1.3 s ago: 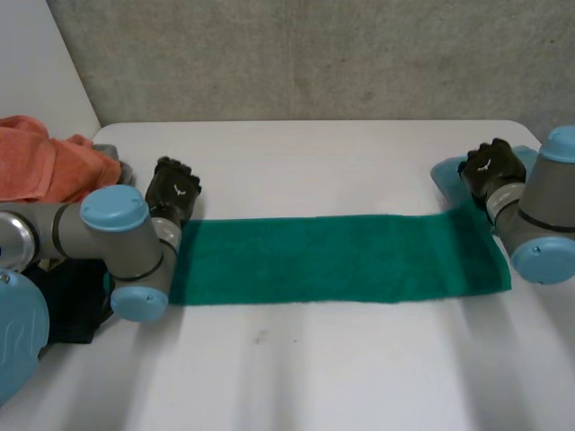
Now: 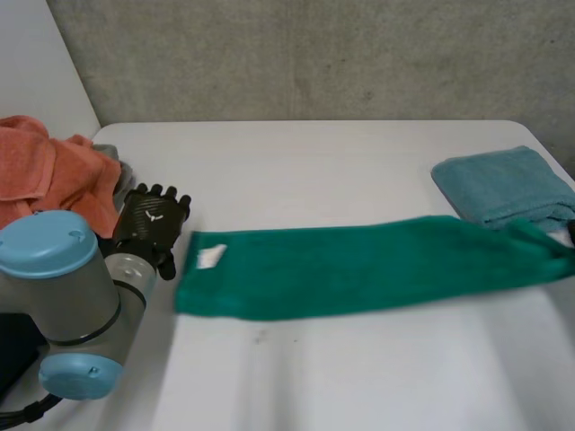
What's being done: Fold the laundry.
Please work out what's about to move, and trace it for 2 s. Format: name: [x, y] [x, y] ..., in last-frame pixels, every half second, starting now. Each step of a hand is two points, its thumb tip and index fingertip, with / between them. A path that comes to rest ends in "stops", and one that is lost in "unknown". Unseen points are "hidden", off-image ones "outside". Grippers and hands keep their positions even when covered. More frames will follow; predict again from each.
green towel: [373, 268] [364, 268] [339, 281] [331, 283] [299, 277]
left robot hand: [168, 275]/[186, 199] [163, 264]/[179, 185] [189, 245]/[208, 162] [247, 289]/[268, 214] [203, 251]/[220, 163]
right robot hand: outside [358, 207]/[332, 189] [354, 239]/[314, 174] [407, 289]/[388, 249] [283, 303]/[268, 284]

